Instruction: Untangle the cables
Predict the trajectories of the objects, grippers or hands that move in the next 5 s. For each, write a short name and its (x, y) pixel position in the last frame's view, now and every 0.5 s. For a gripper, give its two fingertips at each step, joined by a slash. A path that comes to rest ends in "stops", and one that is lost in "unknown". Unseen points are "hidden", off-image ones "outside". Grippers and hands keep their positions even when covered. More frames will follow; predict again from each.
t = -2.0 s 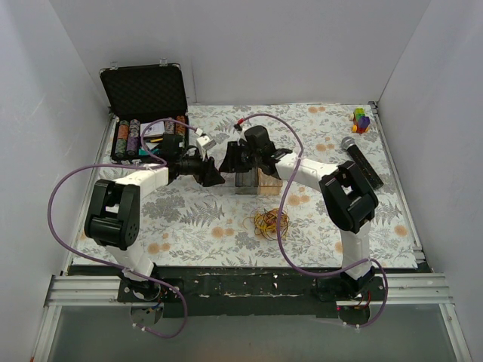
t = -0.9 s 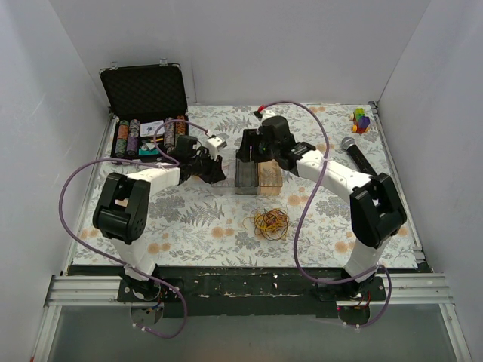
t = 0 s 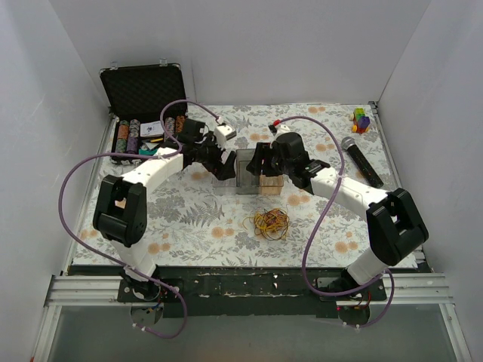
yellow cable: (267, 223) (267, 223) (267, 223) (267, 223) (267, 223) (267, 223) (268, 225) (267, 223) (257, 193) (241, 145) (229, 120)
robot's left gripper: (222, 162)/(236, 176) (213, 165)/(229, 182) (219, 151)/(234, 168) (252, 212)/(252, 229) (261, 209)/(257, 220) (261, 212)/(260, 215) (262, 209)/(262, 210) (266, 200)/(265, 202) (266, 130)/(267, 132) outside/(221, 1) outside
robot's right gripper: (247, 167)/(260, 166) (246, 167)/(259, 166) (258, 180)/(270, 179) (276, 199)/(288, 199) (278, 210)/(287, 209) (277, 211)/(286, 211) (273, 217)/(280, 217) (272, 229)/(275, 229) stops

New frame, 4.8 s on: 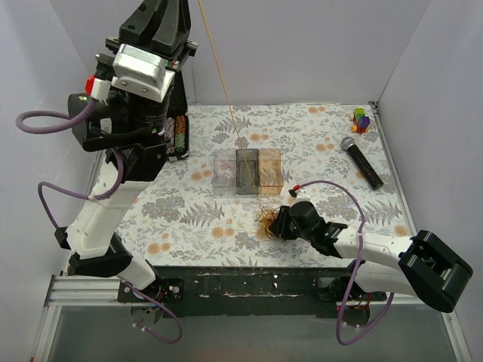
tangled cable bundle: (271, 222) (274, 222) (276, 222) (277, 223) (281, 223) (285, 222) (285, 222) (285, 222) (285, 222) (283, 220) (281, 219)
yellow cable: (230, 113) (227, 133) (236, 179) (242, 219) (239, 229) (240, 238) (240, 239) (238, 241) (237, 241) (255, 211) (262, 172)
thin red cable: (272, 222) (275, 221) (277, 220) (277, 221) (282, 220) (286, 219) (286, 219) (286, 219) (286, 219) (284, 218) (283, 217)
robot's left gripper: outside outside (240, 115)/(242, 117) (229, 207)/(229, 209) (203, 241)/(203, 243) (212, 216)/(207, 244) (238, 219)/(228, 245) (244, 239)/(236, 251) (244, 240)/(243, 242) (263, 181)/(263, 184) (265, 124)/(266, 127)
robot's right gripper: (270, 228)/(275, 228) (274, 229)/(281, 229) (279, 218)/(285, 218) (282, 226)/(288, 225) (290, 224)/(295, 224) (294, 224)/(298, 225) (293, 225)/(297, 225) (294, 225)/(296, 226) (294, 225)/(296, 226) (291, 224)/(292, 224) (288, 222)/(290, 222)

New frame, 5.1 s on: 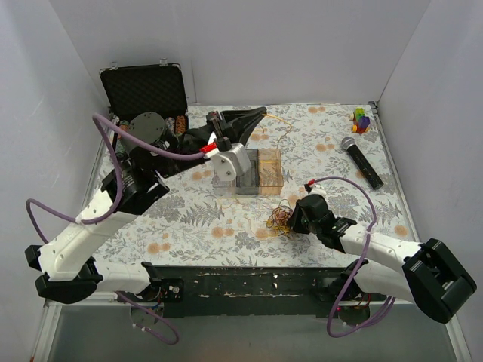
yellow cable: (262, 162) (257, 157) (245, 151) (247, 154) (248, 156) (249, 160) (249, 166) (250, 169) (249, 171) stops
robot's left gripper: (267, 109)/(268, 112) (271, 114)/(272, 116) (251, 101)/(252, 103) (254, 95)/(256, 97) (256, 98)/(258, 100) (257, 114)/(258, 116) (256, 129)/(256, 130) (263, 136)/(264, 138) (261, 137)/(262, 139) (249, 156)/(250, 158) (247, 157)/(248, 159)

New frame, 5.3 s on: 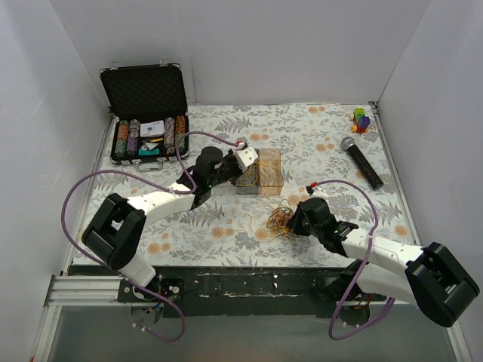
robot's left gripper: (250, 164)/(251, 165) (261, 150)/(262, 151) (265, 142)/(266, 143) (268, 135)/(269, 136) (270, 132)/(271, 133) (251, 138)/(252, 139) (241, 140)/(242, 141) (238, 136)/(239, 137) (240, 145)/(241, 146) (244, 167)/(245, 168) (240, 163)/(241, 164)

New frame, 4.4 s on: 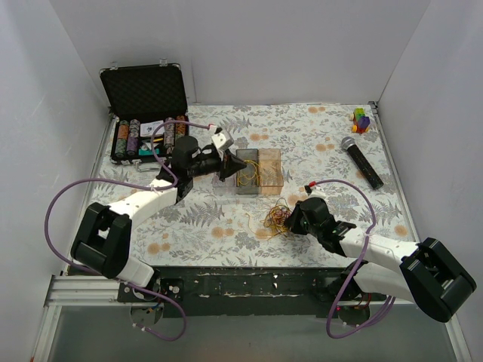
thin red cable: (280, 216) (280, 216) (280, 216) (280, 216) (280, 216) (280, 217) (281, 217) (281, 218) (281, 218) (282, 216) (284, 204)
robot's left gripper: (246, 164)/(247, 165) (241, 166)/(242, 167) (238, 164)/(240, 165) (247, 170)/(248, 171) (245, 166)/(257, 176) (251, 151)/(265, 165) (256, 197)/(259, 211) (269, 208)/(268, 220) (271, 204)/(270, 210) (271, 207)/(270, 208) (284, 155)/(285, 157)

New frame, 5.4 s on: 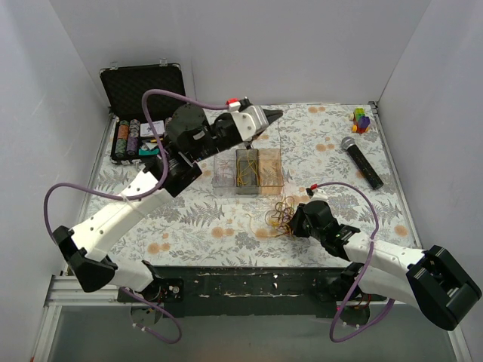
tangled cable bundle: (281, 219) (282, 220) (284, 221) (286, 222) (289, 224) (290, 224) (290, 224) (290, 224) (289, 224) (287, 223) (284, 222)
thin red cable: (282, 189) (273, 149) (265, 139) (260, 177) (255, 215) (250, 233) (245, 236) (243, 237) (244, 234) (252, 214) (251, 186)
robot's left gripper: (283, 112)/(284, 114) (265, 39)/(268, 42) outside (222, 44)/(225, 47) (228, 195)/(228, 197) (229, 204)/(226, 231) (272, 216)/(270, 240) (277, 215)/(277, 225) (279, 214)/(279, 215) (276, 168)/(277, 170) (259, 115)/(260, 118)

